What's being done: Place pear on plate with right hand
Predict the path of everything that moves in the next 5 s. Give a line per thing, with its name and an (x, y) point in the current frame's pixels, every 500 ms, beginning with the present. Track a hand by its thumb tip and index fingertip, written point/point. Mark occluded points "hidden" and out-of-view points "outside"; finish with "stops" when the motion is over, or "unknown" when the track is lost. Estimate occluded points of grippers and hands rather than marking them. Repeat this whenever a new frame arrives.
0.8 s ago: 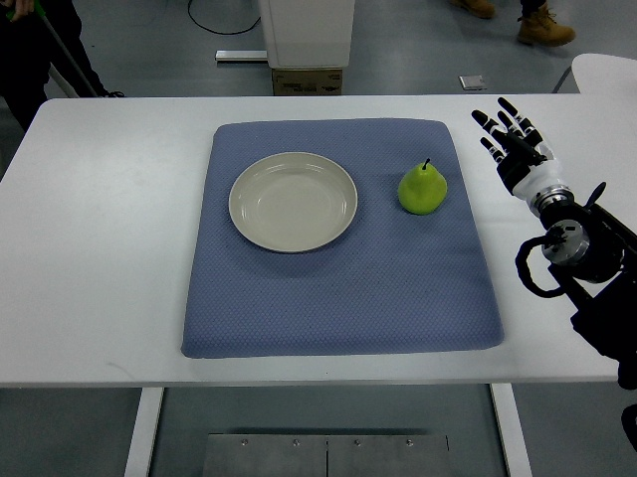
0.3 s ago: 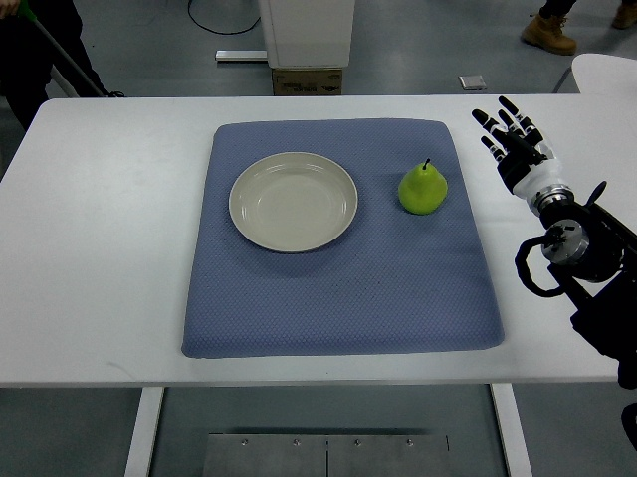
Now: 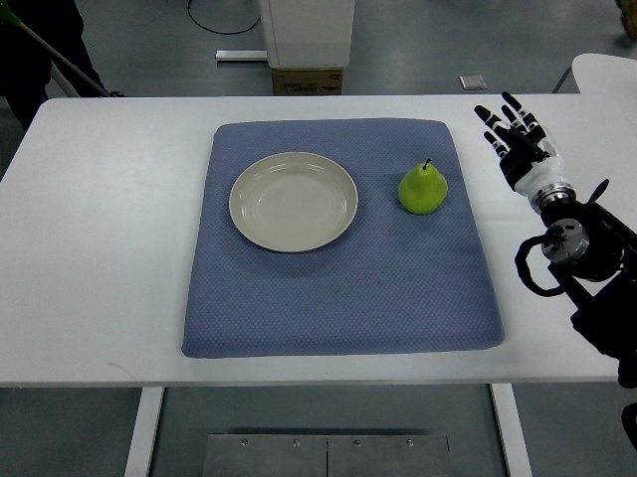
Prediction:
green pear: (422, 190) (422, 190) (422, 190) (422, 190) (422, 190) (422, 190) (422, 190) (422, 190) (422, 189) (418, 187) (397, 165)
black and white robot hand: (477, 108)/(504, 93) (479, 112)/(507, 96) (481, 109)/(508, 92) (478, 115)/(505, 93) (453, 130)/(483, 93) (403, 157)/(430, 104) (400, 172)/(427, 120) (399, 185)/(424, 133) (398, 194)/(420, 144) (394, 197)/(414, 151) (376, 173)/(393, 128)

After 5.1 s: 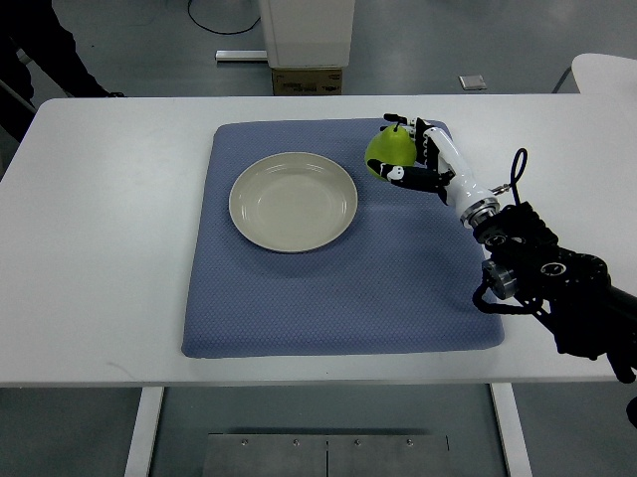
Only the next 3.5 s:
green pear: (390, 154) (347, 151) (326, 163) (324, 187) (327, 194) (327, 209) stops
black and white robot hand: (368, 163)/(385, 116) (325, 164)/(337, 113) (304, 178)/(312, 124) (303, 203)/(309, 150) (306, 209)/(311, 158) (307, 217)/(312, 153) (307, 216)/(314, 148) (334, 211)/(344, 145)

